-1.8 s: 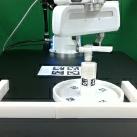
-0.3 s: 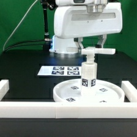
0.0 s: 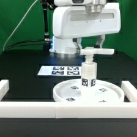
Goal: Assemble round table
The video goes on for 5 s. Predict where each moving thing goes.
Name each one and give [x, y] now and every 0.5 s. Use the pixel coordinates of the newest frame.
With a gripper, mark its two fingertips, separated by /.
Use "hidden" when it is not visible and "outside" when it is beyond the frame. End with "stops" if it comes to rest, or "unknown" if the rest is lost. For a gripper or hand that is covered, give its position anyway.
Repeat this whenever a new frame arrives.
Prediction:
white cross-shaped table base: [89, 52] [90, 54] [90, 58] [90, 58] [91, 59] [91, 59] [93, 59] stops
white cylindrical table leg: [89, 79] [89, 79] [89, 79] [90, 79] [90, 79] [90, 79] [92, 79] stops
white round tabletop: [89, 94] [88, 94] [89, 93] [89, 94] [90, 94] [90, 94] [92, 94] stops
gripper: [83, 54]/[95, 51] [84, 55]/[96, 53] [83, 60]/[96, 57] [84, 60]/[97, 58] [84, 60]/[97, 58] [82, 60]/[98, 59] [86, 60]/[102, 60] [87, 60]/[101, 60] [91, 60]/[96, 61] [95, 60]/[92, 62] [96, 59]/[91, 62]

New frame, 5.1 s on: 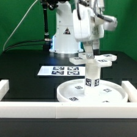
gripper: [96, 57]/[91, 60] [96, 51]/[94, 53] [95, 52]/[107, 53] [92, 53]/[111, 52] [91, 51]/[116, 50] [90, 52]/[113, 50] [92, 53]/[110, 50] [91, 54]/[102, 50] [89, 57]/[99, 53] [89, 59]/[99, 54] [88, 62]/[97, 57]

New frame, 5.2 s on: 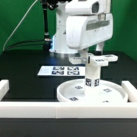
gripper: [87, 62]/[97, 57] [88, 61]/[95, 58] [84, 61]/[95, 58] [81, 60]/[97, 59] [86, 60]/[101, 60] [87, 60]/[100, 61] [90, 60]/[96, 61] [92, 60]/[94, 62] [95, 59]/[90, 62] [97, 58]/[89, 61] [96, 54]/[93, 56]

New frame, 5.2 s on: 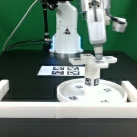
gripper: [98, 55]/[99, 58] [99, 54]/[111, 58] [92, 55]/[112, 56] [90, 54]/[114, 54] [87, 55]/[109, 53] [88, 55]/[105, 52] [89, 57]/[99, 53] [87, 61]/[98, 57] [88, 61]/[98, 57] [88, 60]/[98, 58] [83, 60]/[99, 59]

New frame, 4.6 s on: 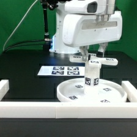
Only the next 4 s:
gripper: [88, 60]/[98, 58] [83, 59]/[99, 59] [85, 59]/[100, 60] [87, 59]/[100, 60] [90, 58]/[97, 61] [93, 58]/[94, 61] [94, 57]/[93, 61] [94, 49]/[98, 53] [93, 50]/[100, 54]

